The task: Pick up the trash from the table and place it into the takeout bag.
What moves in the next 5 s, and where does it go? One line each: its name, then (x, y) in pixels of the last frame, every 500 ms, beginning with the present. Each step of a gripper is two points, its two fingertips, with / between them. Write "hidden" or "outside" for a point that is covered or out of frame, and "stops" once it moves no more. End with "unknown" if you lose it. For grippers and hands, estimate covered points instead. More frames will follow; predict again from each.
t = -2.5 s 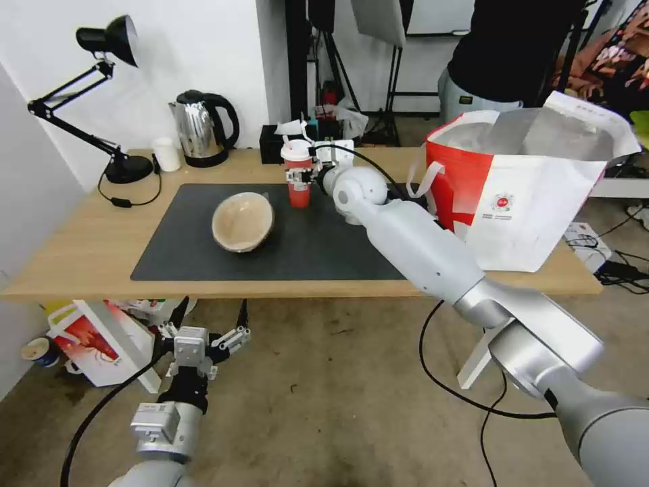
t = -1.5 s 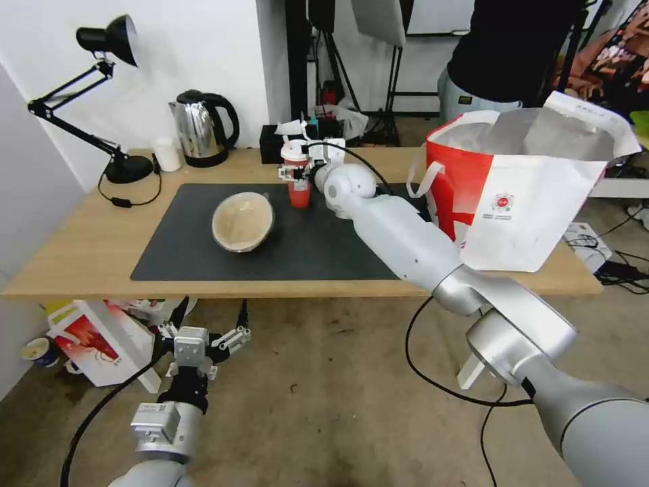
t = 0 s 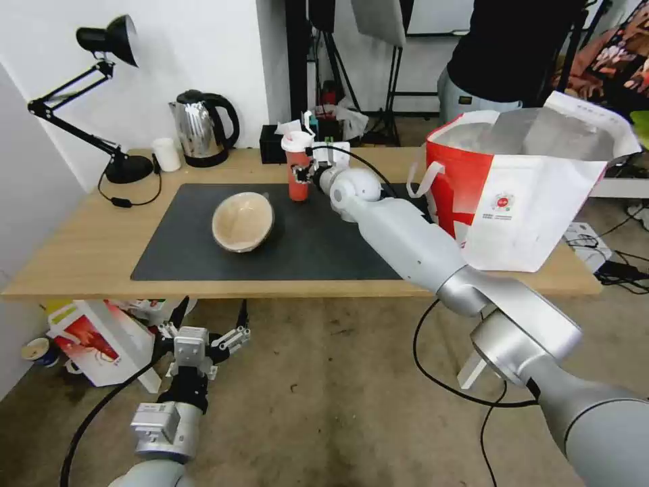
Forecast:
red drink cup with white lid and straw: (298, 166) (306, 119) (368, 103) (430, 87) (506, 61) (526, 71) (531, 91) (529, 108) (520, 123) (501, 147) (491, 166)
robot's right gripper: (302, 165)/(293, 166) (307, 120)/(303, 120) (333, 95)/(329, 96) (418, 97)/(413, 97) (508, 66)/(503, 66) (542, 60)/(537, 61) (540, 88)/(536, 89) (520, 117)/(516, 118) (510, 130)/(506, 130) (530, 134)/(506, 137) (562, 134)/(509, 143)

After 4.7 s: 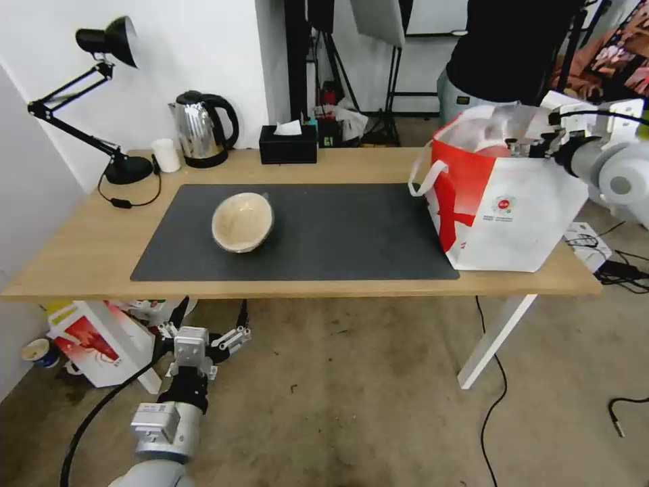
red drink cup with white lid and straw: (491, 160) (491, 170) (491, 181) stops
robot's right gripper: (544, 134)/(508, 140) (569, 130)/(514, 140) (576, 68)/(518, 70) outside (520, 104)/(455, 108) (511, 158)/(445, 161) (508, 193)/(434, 198) (514, 222)/(439, 221) (518, 246)/(446, 242) (511, 266)/(441, 263) (494, 290)/(429, 289)

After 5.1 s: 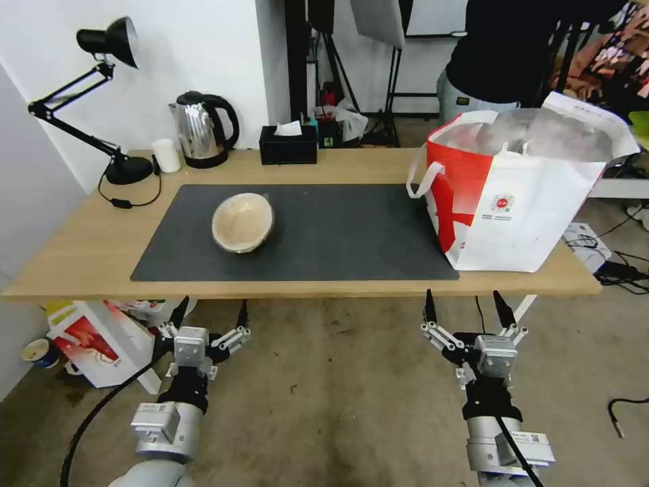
robot's left gripper: (190, 299)/(244, 302) (190, 299)/(244, 302) (190, 299)/(244, 302) (190, 299)/(244, 302) (190, 299)/(244, 302) (190, 299)/(244, 302) (190, 299)/(244, 302) (142, 227)/(203, 224) (111, 206)/(165, 192) (114, 210)/(156, 189) (133, 229)/(154, 197)

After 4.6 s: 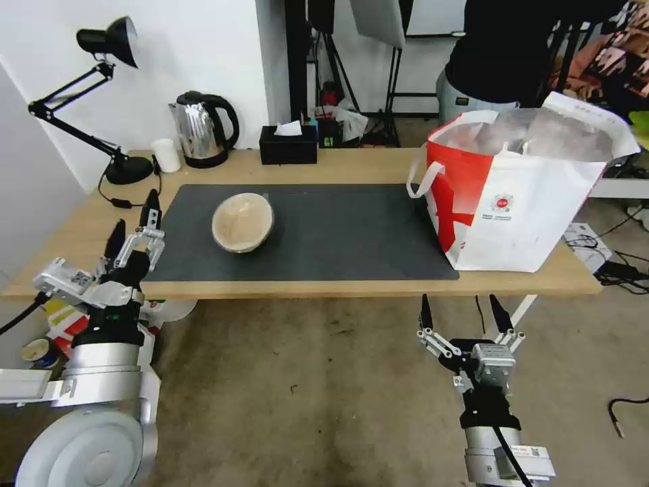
robot's left gripper: (121, 217)/(155, 191) (139, 234)/(156, 200) (179, 257)/(183, 218) (222, 278)/(221, 235) (235, 272)/(239, 232) (220, 267)/(228, 228) (201, 261)/(214, 224) (203, 255)/(216, 219) (198, 247)/(214, 213) (190, 248)/(207, 215) (200, 251)/(216, 218)

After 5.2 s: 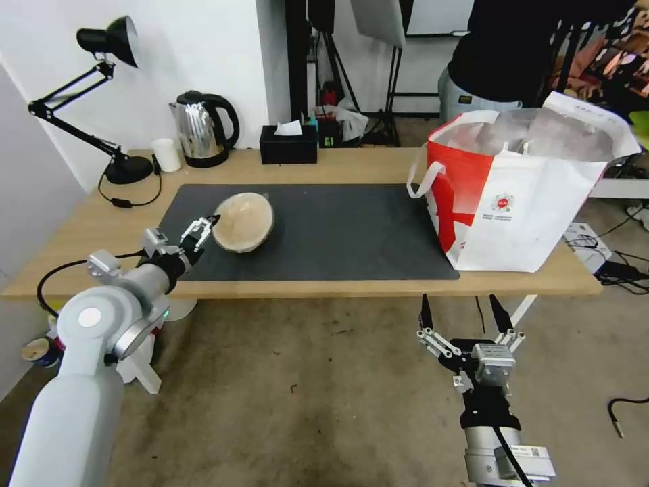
beige disposable bowl: (242, 222) (242, 222) (242, 222) (242, 222) (242, 222) (242, 222) (247, 219) (251, 217) (256, 176) (261, 135) (288, 100)
robot's left gripper: (206, 250)/(222, 218) (216, 250)/(232, 218) (216, 253)/(231, 221) (222, 254)/(237, 223) (228, 250)/(243, 220) (230, 250)/(245, 222) (235, 240)/(241, 229) (237, 235)/(237, 235) (235, 222)/(235, 221) (232, 169)/(232, 169) (259, 114)/(259, 113)

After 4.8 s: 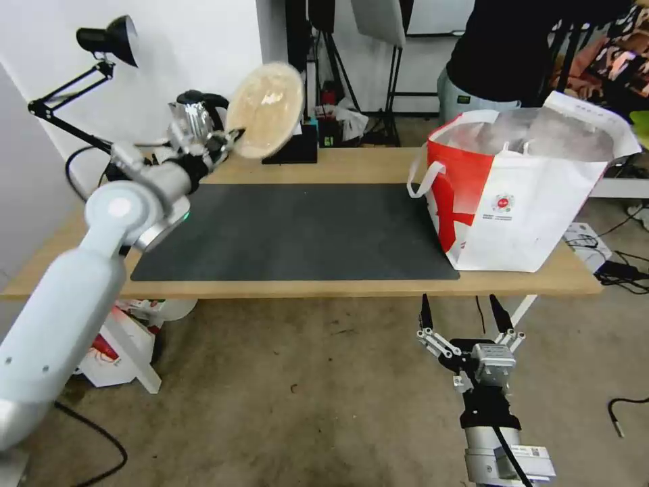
beige disposable bowl: (264, 111) (325, 85) (387, 59) (449, 34) (455, 56) (460, 78) (465, 100) (484, 99) (511, 108) (505, 132) (499, 156)
robot's left gripper: (243, 136)/(244, 136) (292, 87)/(292, 87) (360, 67)/(360, 67) (419, 57)/(420, 56) (453, 84)/(453, 84) (438, 107)/(438, 106) (433, 108)/(434, 108) (452, 106)/(452, 106) (476, 115)/(476, 115) (466, 131)/(467, 131) (461, 131)/(463, 132)

